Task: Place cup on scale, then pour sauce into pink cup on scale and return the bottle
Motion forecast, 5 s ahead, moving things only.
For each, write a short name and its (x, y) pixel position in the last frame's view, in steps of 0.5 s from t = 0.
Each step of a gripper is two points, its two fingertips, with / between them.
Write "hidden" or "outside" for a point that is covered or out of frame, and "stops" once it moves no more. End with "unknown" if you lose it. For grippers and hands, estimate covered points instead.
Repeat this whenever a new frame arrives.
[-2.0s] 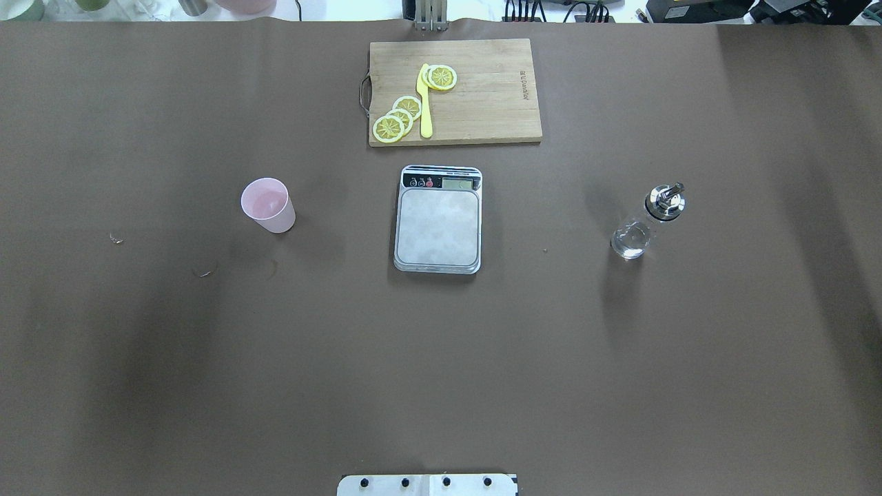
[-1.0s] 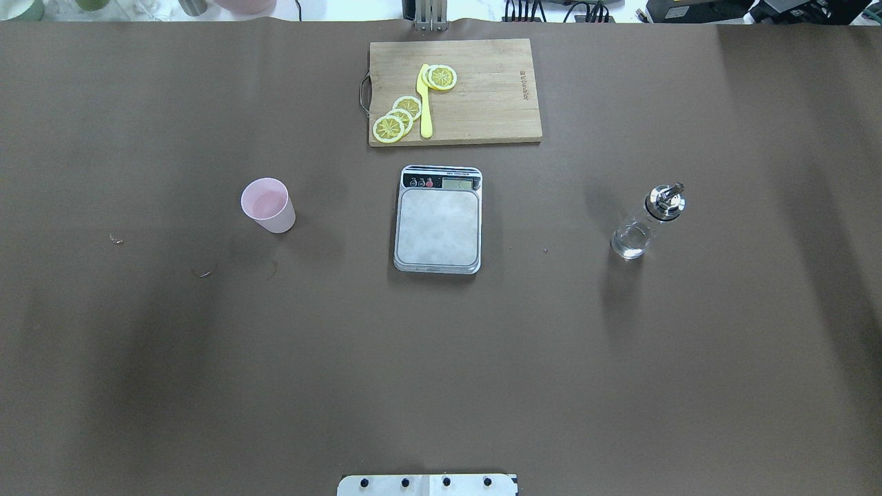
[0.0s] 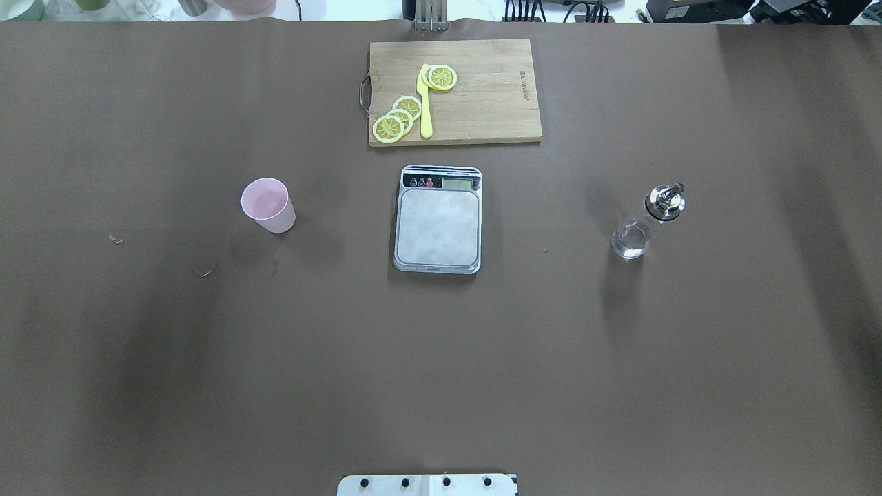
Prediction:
pink plastic cup: (269, 205) (269, 205) (269, 205) (269, 205) (269, 205) (269, 205) (269, 205) (269, 205) (272, 196) (309, 194) (358, 195)
robot's left gripper: outside outside outside/(45, 135) (166, 192)/(222, 183) (206, 204)/(259, 196) (220, 203)/(265, 195) (233, 203)/(255, 199) (238, 206)/(255, 203) (249, 200)/(250, 200) (276, 163)/(277, 162) (340, 164)/(341, 164)

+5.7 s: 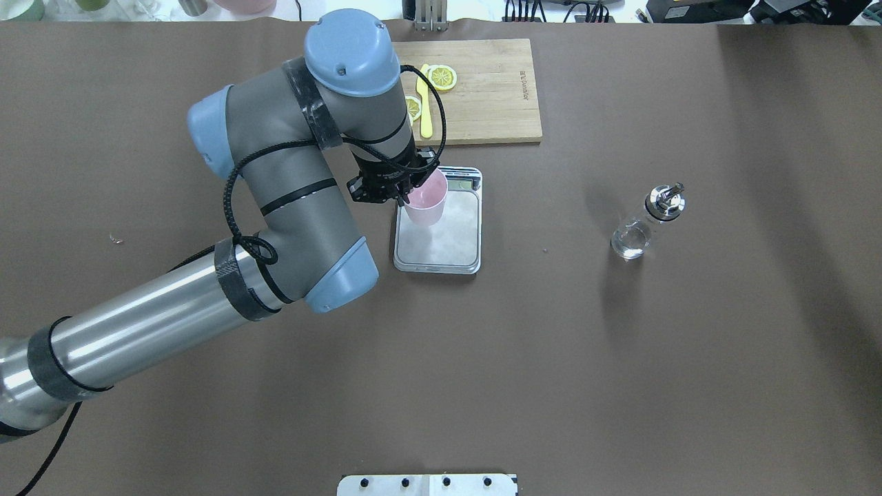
robot's left gripper: (405, 202)/(406, 201) (413, 208)/(414, 207) (411, 213)/(419, 210) (360, 205)/(411, 185) (286, 192)/(340, 175) (264, 194)/(317, 179) (255, 199)/(309, 184) (254, 201)/(307, 187) stops
robot's right gripper: outside outside outside outside (851, 121)/outside (736, 182)/(807, 170) (690, 236)/(760, 216) (679, 259)/(741, 237) (666, 261)/(719, 241) (645, 258)/(694, 240) (630, 253)/(678, 233)

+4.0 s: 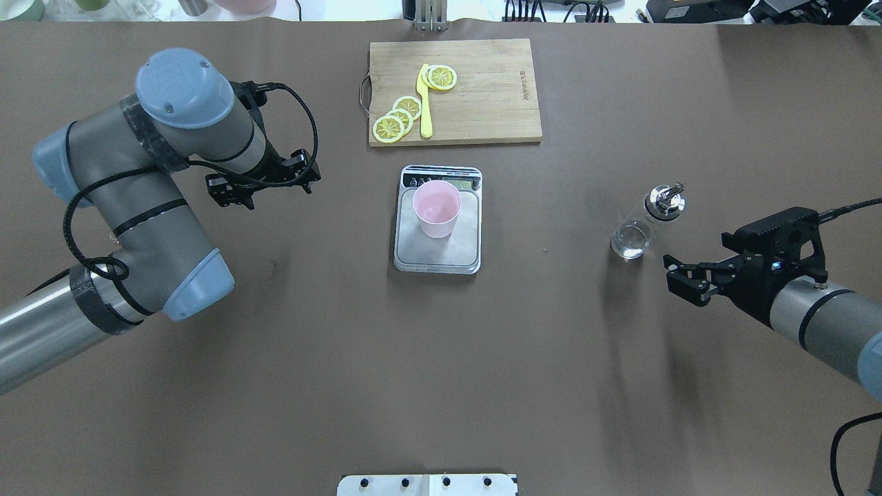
clear glass bottle with metal spout: (648, 222) (648, 222) (648, 222) (648, 222) (648, 222) (645, 217) (632, 194) (595, 163) (563, 153) (567, 150) (569, 147)
robot's left gripper: (253, 202)/(305, 188) (250, 201)/(302, 187) (251, 200)/(302, 187) (251, 200)/(302, 187) (252, 200)/(302, 187) (252, 200)/(302, 187) (250, 197)/(301, 185) (237, 183)/(288, 173) (218, 177)/(270, 169) (207, 180)/(259, 172) (202, 181)/(254, 174)
robot's right gripper: (666, 261)/(720, 241) (646, 259)/(695, 240) (631, 253)/(679, 234) (622, 245)/(669, 225) (617, 231)/(663, 211) (617, 222)/(657, 205) (611, 192)/(645, 177) (579, 157)/(614, 136) (548, 160)/(577, 133) (563, 160)/(579, 130) (553, 150)/(559, 120)

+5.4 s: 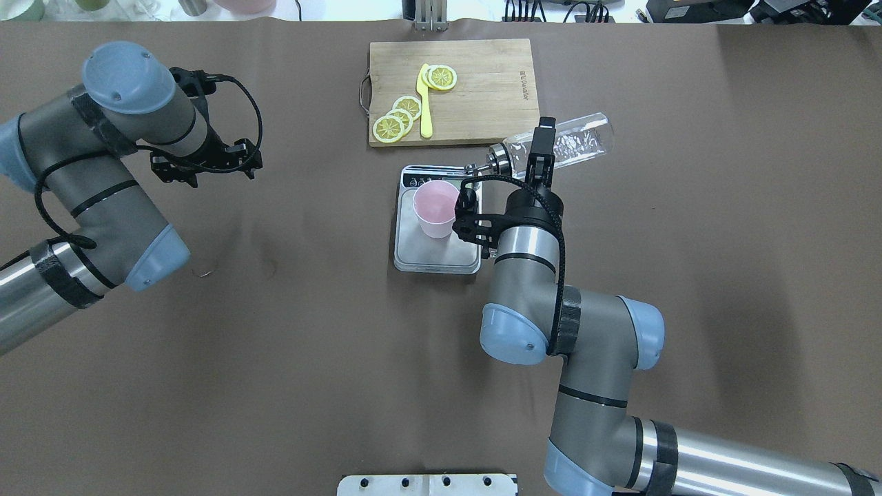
clear glass bottle with metal spout: (550, 146) (547, 149) (549, 147) (552, 145) (575, 136) (597, 128) (620, 120) (682, 122) (734, 134) (776, 151) (760, 155)
robot's right gripper: (545, 150)/(547, 121) (544, 151)/(543, 125) (547, 149)/(542, 123) (545, 147)/(540, 122) (536, 148)/(537, 122) (531, 149)/(547, 120) (604, 125)/(636, 94) (669, 120)/(710, 96) (723, 140)/(763, 127) (754, 153)/(793, 144) (720, 159)/(756, 154)

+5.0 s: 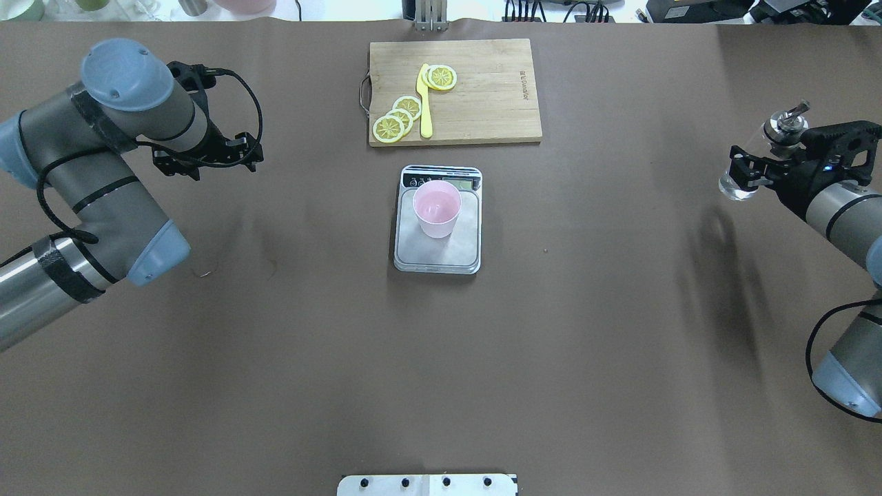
clear glass bottle with metal spout: (762, 154) (726, 179) (716, 188) (706, 198) (698, 205) (695, 208) (692, 207) stops
robot's right gripper: (722, 158)/(758, 153) (697, 174)/(733, 170) (689, 182)/(726, 177) (681, 191)/(717, 185) (674, 197)/(709, 191) (672, 199)/(707, 193) (666, 200)/(701, 194) (655, 203)/(704, 193) (665, 206)/(715, 197) (687, 215)/(738, 205) (732, 226)/(785, 214)

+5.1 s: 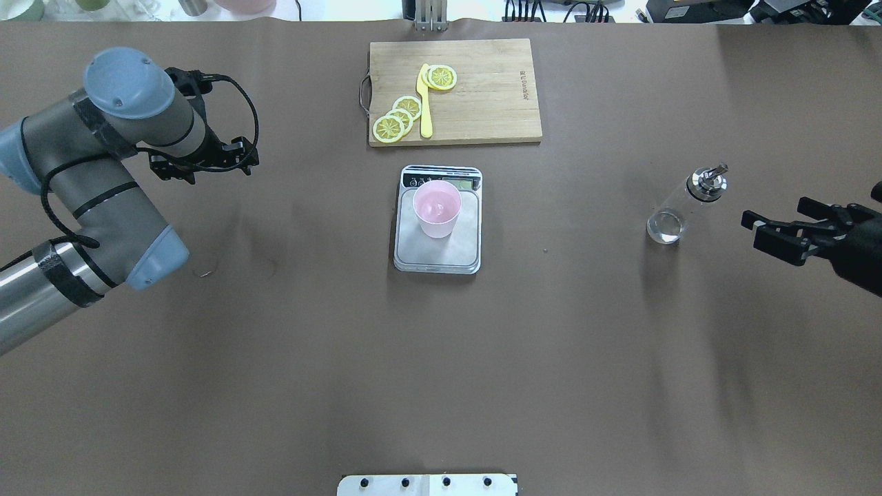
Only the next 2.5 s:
robot's left gripper: (195, 177)/(245, 170) (198, 175)/(249, 167) (161, 147)/(215, 141) (24, 86)/(86, 89) outside outside
robot's right gripper: (744, 218)/(798, 206) (842, 132)/outside outside outside outside outside

